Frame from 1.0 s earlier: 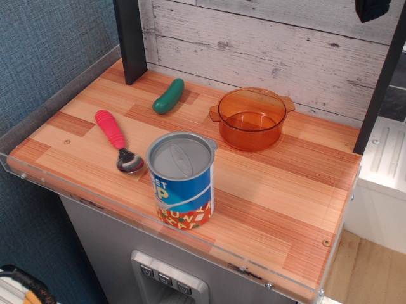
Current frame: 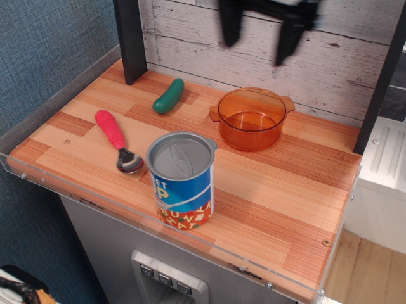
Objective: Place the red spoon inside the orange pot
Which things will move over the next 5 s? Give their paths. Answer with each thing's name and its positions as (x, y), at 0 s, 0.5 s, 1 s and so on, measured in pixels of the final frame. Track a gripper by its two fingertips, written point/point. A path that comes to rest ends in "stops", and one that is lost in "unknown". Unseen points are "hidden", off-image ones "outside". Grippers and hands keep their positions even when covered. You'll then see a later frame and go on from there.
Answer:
red-handled spoon: (119, 142) (119, 142) (119, 142) (119, 142) (119, 142) (117, 144) (114, 146) (125, 120) (142, 84) (206, 64) (224, 79)
black robot gripper: (230, 46)/(279, 65) (136, 76)/(185, 81) (91, 113)/(138, 107) (96, 136)/(139, 126) (89, 149)/(131, 136) (96, 150)/(127, 141) (103, 152)/(124, 146) (114, 127)/(135, 122) (129, 89)/(153, 85) (192, 70)/(214, 64) (213, 84)/(232, 79)

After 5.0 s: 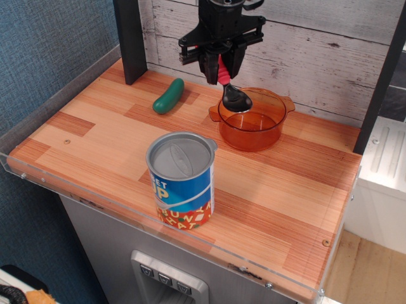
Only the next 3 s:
red-handled spoon: (224, 79) (233, 87) (242, 95) (243, 99) stops
black robot gripper: (213, 84)/(232, 79) (222, 92)/(241, 86) (231, 99)/(250, 93) (230, 104)/(255, 95) (226, 105)/(263, 94) (228, 98)/(267, 87) (230, 87)/(273, 79)

